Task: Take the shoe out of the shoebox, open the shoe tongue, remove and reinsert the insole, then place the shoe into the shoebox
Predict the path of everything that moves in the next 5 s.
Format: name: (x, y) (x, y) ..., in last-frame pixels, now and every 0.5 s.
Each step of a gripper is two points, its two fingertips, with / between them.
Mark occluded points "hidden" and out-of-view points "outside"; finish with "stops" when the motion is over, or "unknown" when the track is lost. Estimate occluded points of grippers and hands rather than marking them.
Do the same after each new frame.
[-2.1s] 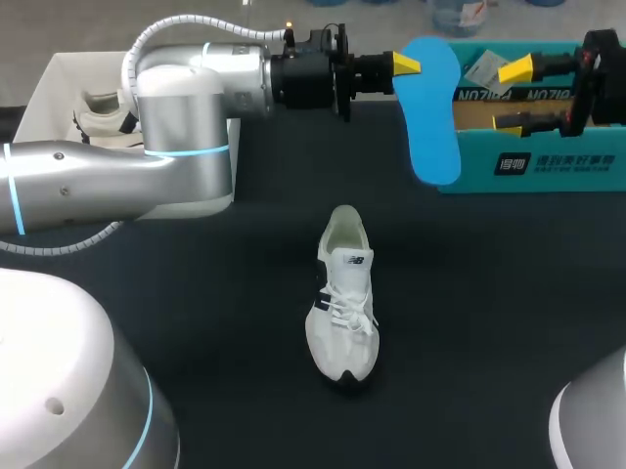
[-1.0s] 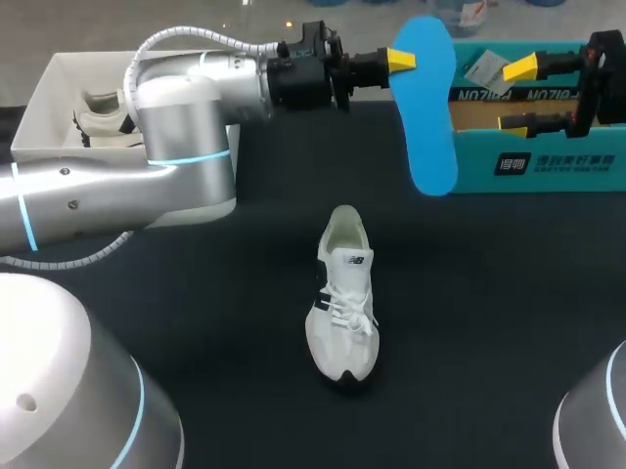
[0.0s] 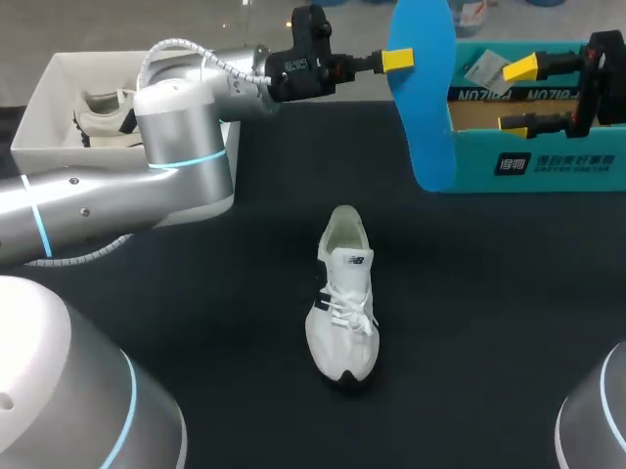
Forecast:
black and blue insole: (424, 90) (412, 88) (413, 78) (411, 77) (407, 81) (406, 76) (414, 77) (425, 76) (435, 77) (440, 77) (443, 76)
robot's left gripper: (413, 58)/(412, 58) (403, 71)/(402, 73) (404, 66)/(403, 70) (402, 76)/(401, 81) (398, 85)/(397, 90) (397, 86)/(397, 89) (404, 89)/(404, 93) (414, 90)/(414, 93) (427, 92)/(427, 95) (432, 90)/(432, 93) (428, 82)/(427, 99)
robot's right gripper: (503, 79)/(499, 122) (503, 79)/(499, 123) (503, 79)/(499, 122) (503, 79)/(499, 122) (503, 79)/(499, 122) (503, 79)/(499, 122) (501, 70)/(498, 113) (474, 58)/(473, 93) (454, 67)/(454, 87) (442, 75)/(442, 86) (442, 77)/(442, 79)

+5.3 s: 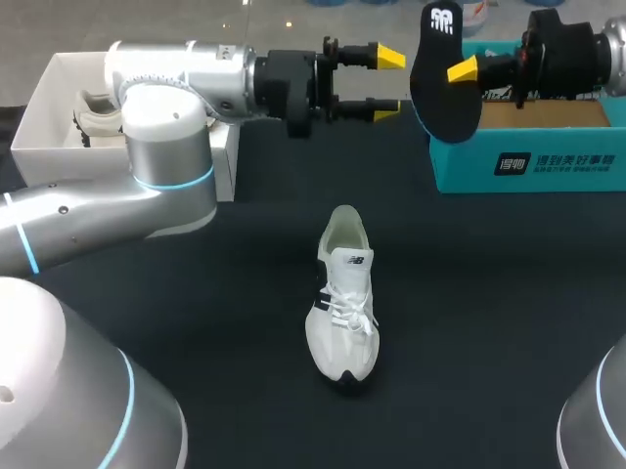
black and blue insole: (445, 76) (447, 75) (450, 74) (452, 73) (450, 70) (441, 63) (431, 55) (418, 56) (388, 92) (379, 103) (367, 114)
robot's left gripper: (404, 67)/(401, 104) (345, 61)/(335, 109) (284, 61)/(268, 100) (253, 72)/(237, 107) (239, 79)/(221, 110) stops
robot's right gripper: (447, 78)/(447, 81) (455, 82)/(455, 84) (456, 79)/(456, 82) (455, 76)/(455, 78) (453, 74)/(453, 76) (449, 48)/(449, 50) (444, 41)/(444, 43) (420, 58)/(421, 58) (391, 97)/(391, 98) (378, 117)/(379, 117) (379, 119)/(379, 120)

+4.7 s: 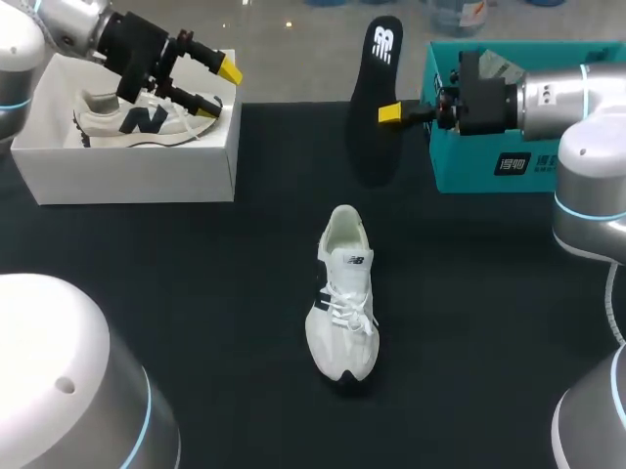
black and blue insole: (377, 105) (360, 120) (344, 135) (340, 138) (340, 138) (335, 144) (331, 164) (327, 172) stops
robot's right gripper: (379, 116)/(380, 117) (368, 127)/(369, 128) (345, 151)/(346, 151) (344, 151)/(344, 151) (344, 151)/(344, 151) (340, 157)/(341, 157) (333, 177)/(334, 177) (329, 185)/(330, 185) (327, 176)/(328, 176) (324, 186)/(325, 186) (324, 185)/(326, 185)

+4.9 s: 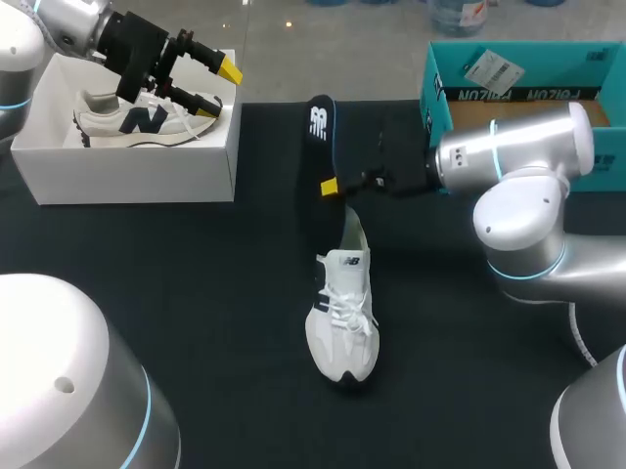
black and blue insole: (321, 178) (350, 165) (382, 171) (380, 165) (378, 160) (372, 163) (368, 165) (364, 171) (361, 172) (358, 158) (355, 150)
robot's right gripper: (322, 190)/(324, 191) (352, 179)/(353, 179) (386, 187)/(387, 187) (387, 175)/(388, 175) (382, 172)/(383, 172) (373, 184)/(374, 184) (372, 170)/(373, 169) (368, 187)/(369, 187) (364, 192)/(365, 192) (362, 170)/(363, 169) (358, 165)/(359, 165)

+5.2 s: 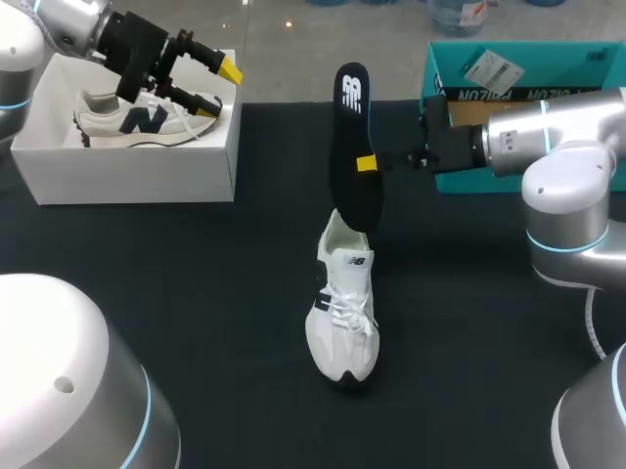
black and blue insole: (355, 150) (341, 148) (342, 161) (343, 175) (343, 189) (345, 203) (351, 211) (350, 209) (347, 217) (345, 225) (346, 228)
robot's right gripper: (358, 165)/(359, 165) (344, 164)/(345, 164) (343, 176)/(343, 176) (345, 193)/(345, 192) (346, 207)/(347, 207) (347, 222)/(347, 222) (348, 229)/(351, 226) (350, 216)/(353, 214) (351, 220)/(352, 220) (347, 235)/(348, 234) (346, 231)/(352, 227)

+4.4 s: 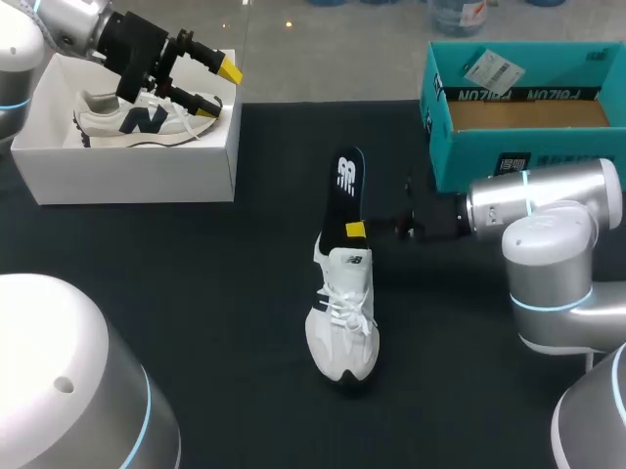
black and blue insole: (344, 225) (345, 227) (346, 232) (344, 246) (343, 254) (342, 253) (342, 264) (341, 272) (341, 276) (340, 280) (340, 288)
robot's right gripper: (347, 232)/(348, 231) (346, 235)/(350, 232) (353, 220)/(353, 219) (350, 235)/(351, 235) (342, 241)/(346, 240) (345, 222)/(350, 220) (348, 228)/(349, 228) (343, 249)/(343, 249) (340, 239)/(349, 235) (344, 227)/(345, 227) (342, 245)/(342, 244)

